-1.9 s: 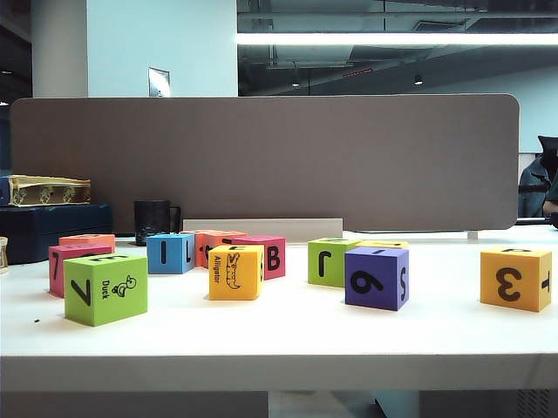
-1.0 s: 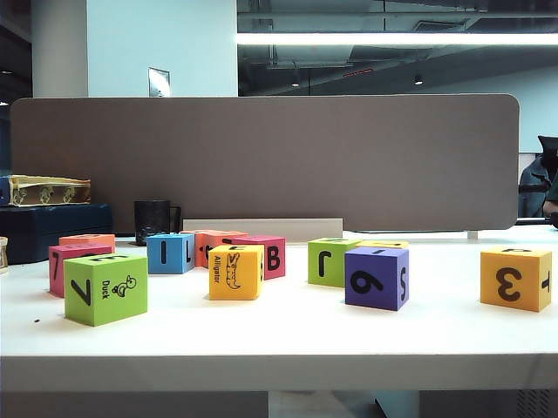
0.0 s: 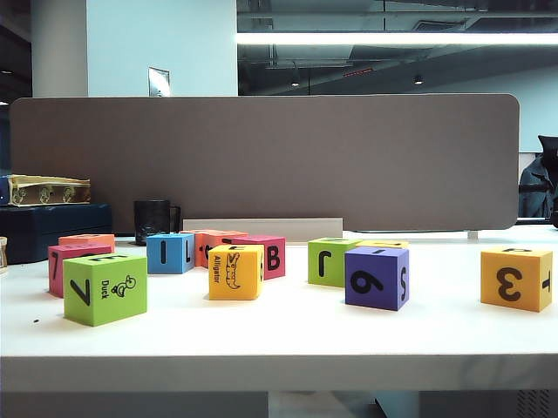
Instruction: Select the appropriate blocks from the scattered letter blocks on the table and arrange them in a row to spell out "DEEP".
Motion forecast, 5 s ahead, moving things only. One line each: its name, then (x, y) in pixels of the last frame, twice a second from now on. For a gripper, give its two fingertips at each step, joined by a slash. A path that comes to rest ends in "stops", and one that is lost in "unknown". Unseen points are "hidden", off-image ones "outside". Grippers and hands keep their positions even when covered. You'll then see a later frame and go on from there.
robot's left gripper: outside outside outside outside outside (0, 58)/(3, 57) (9, 68)/(12, 67) (20, 69)/(23, 68) (23, 68)/(26, 67) (41, 59)/(44, 57) (37, 67)/(39, 65)
robot's right gripper: outside outside outside outside (503, 54)/(504, 54) (445, 38)/(445, 38) (410, 13)/(411, 13) (405, 8)/(406, 8) (481, 57)/(482, 57) (488, 62)/(489, 62) (491, 64)/(491, 64)

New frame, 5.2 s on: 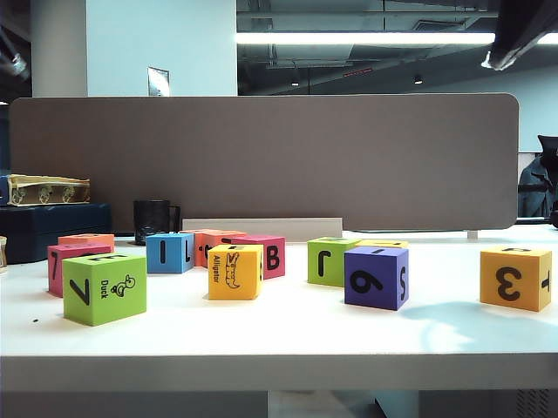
orange block with number 2: (86, 253) (86, 253) (86, 253) (86, 253) (86, 253) (86, 253) (89, 252) (91, 250) (94, 253) (109, 253) (109, 253)
robot's left gripper: (18, 80)/(21, 78) (7, 103)/(9, 102) (48, 125)/(51, 125) (71, 156)/(73, 156) (69, 182)/(101, 180) (68, 220)/(106, 221) (67, 232)/(107, 235) (70, 235)/(111, 238) (56, 221)/(98, 227) (71, 220)/(112, 222) (87, 223)/(128, 225)
robot's right gripper: (495, 67)/(496, 67) (498, 69)/(499, 69) (488, 76)/(488, 76) (447, 75)/(447, 75) (423, 87)/(423, 87) (424, 90)/(424, 90) (430, 94)/(431, 94) stops

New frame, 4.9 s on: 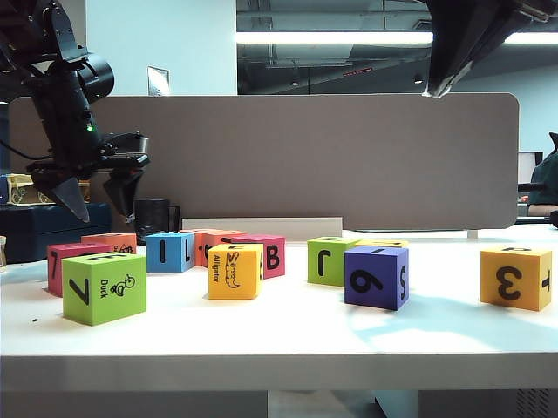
orange block with number 2: (109, 253) (109, 252) (106, 247) (151, 210) (170, 230) (162, 266) (165, 268) stops
robot's left gripper: (89, 222)/(131, 224) (86, 245)/(126, 249) (91, 244)/(119, 246) (129, 198)/(161, 190) (144, 237)/(180, 232) (140, 264)/(179, 259) (136, 271)/(191, 261) (113, 207)/(164, 202) (94, 179)/(140, 172) (61, 208)/(109, 204) (84, 250)/(130, 247)
robot's right gripper: (433, 96)/(433, 96) (435, 97)/(436, 97) (435, 97)/(436, 97) (436, 98)/(436, 98) (436, 98)/(436, 98) (435, 98)/(436, 98) (435, 97)/(436, 98) (435, 97)/(436, 98) (410, 88)/(411, 89) (392, 77)/(392, 77) (392, 77)/(392, 77)

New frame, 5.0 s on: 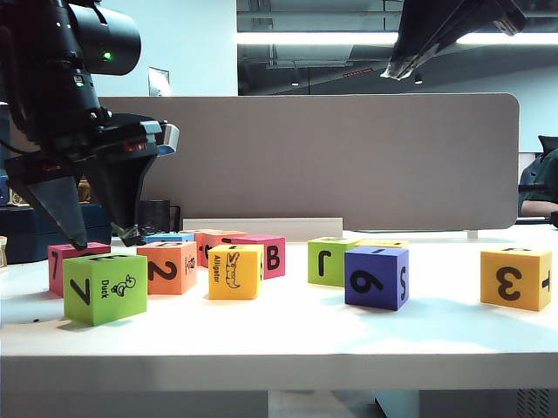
green block with duck picture: (106, 289) (106, 289) (106, 289) (106, 289) (136, 286) (174, 272) (209, 262) (273, 208) (282, 231) (266, 233) (260, 234)
yellow block with alligator picture: (235, 272) (235, 272) (235, 272) (235, 272) (235, 272) (235, 272) (235, 272) (235, 272) (235, 272) (223, 270) (215, 270)
robot's left gripper: (84, 250)/(130, 247) (82, 250)/(123, 251) (91, 254)/(136, 253) (92, 291)/(127, 293) (119, 295)/(158, 287) (164, 279)/(206, 275) (191, 277)/(234, 265) (258, 213)/(298, 199) (267, 238)/(308, 226) (251, 238)/(291, 230) (245, 241)/(286, 233)

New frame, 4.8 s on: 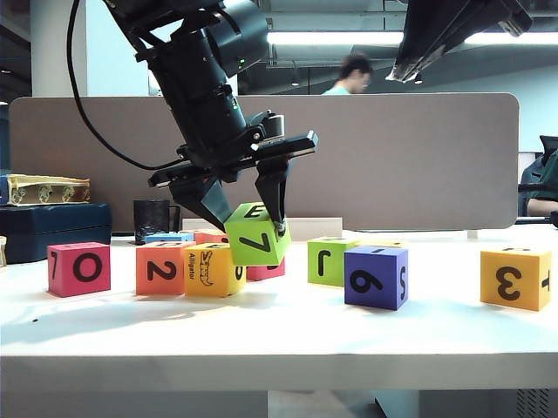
green block with duck picture: (257, 234) (264, 234) (265, 244) (265, 258) (268, 269) (278, 273) (278, 273) (272, 272) (262, 271) (254, 270) (254, 270)
robot's left gripper: (241, 239)/(282, 233) (251, 239)/(292, 230) (250, 244)/(291, 235) (251, 260)/(292, 252) (248, 271)/(295, 262) (264, 231)/(312, 219) (314, 224)/(339, 219) (318, 256)/(333, 254) (293, 251)/(304, 252) (308, 209)/(319, 209) (247, 111)/(255, 110)
robot's right gripper: (397, 79)/(397, 79) (397, 79)/(397, 80) (397, 79)/(397, 80) (397, 79)/(397, 80) (397, 79)/(397, 80) (398, 80)/(399, 80) (398, 80)/(399, 80) (399, 80)/(399, 80) (401, 81)/(402, 81) (432, 98)/(433, 98) (494, 124)/(494, 124)

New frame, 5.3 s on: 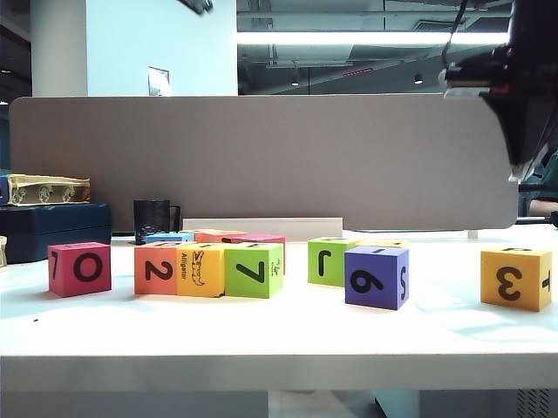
yellow block with number 3: (516, 279) (516, 279) (516, 279) (516, 279) (516, 279) (502, 272) (456, 242) (367, 195) (317, 197) (311, 211) (310, 213)
robot's left gripper: (202, 11)/(209, 8) (191, 1)/outside (188, 3)/outside (180, 10)/(187, 7) (176, 13)/(183, 10) (176, 13)/(183, 10) (176, 13)/(183, 10) (180, 10)/(187, 7) (176, 13)/(183, 10) (166, 18)/(173, 15) (164, 19)/(171, 16)
robot's right gripper: (520, 179)/(521, 179) (501, 202)/(546, 202) (479, 197)/(547, 205) (464, 239)/outside (463, 257)/(556, 271) (479, 270)/(536, 279) (433, 226)/(480, 240) (339, 179)/(379, 201) (305, 184)/(332, 199) (296, 203)/(323, 216) (304, 208)/(331, 219)

